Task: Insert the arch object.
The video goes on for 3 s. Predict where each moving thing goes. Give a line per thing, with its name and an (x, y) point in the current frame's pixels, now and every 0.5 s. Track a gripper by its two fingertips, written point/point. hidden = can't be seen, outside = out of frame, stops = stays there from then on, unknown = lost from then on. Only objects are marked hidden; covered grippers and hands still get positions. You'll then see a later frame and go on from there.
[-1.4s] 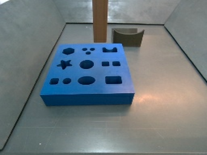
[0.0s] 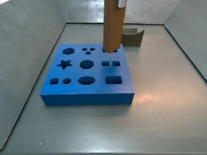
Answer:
brown arch block: (114, 21) (117, 18) (116, 18) (115, 22) (113, 28) (111, 35) (111, 39)
gripper: (123, 6)/(112, 2) (124, 5)/(116, 1) (121, 5)/(118, 1) (116, 11)/(115, 6) (114, 17)/(113, 12) (113, 25)/(112, 20) (112, 30)/(112, 25)

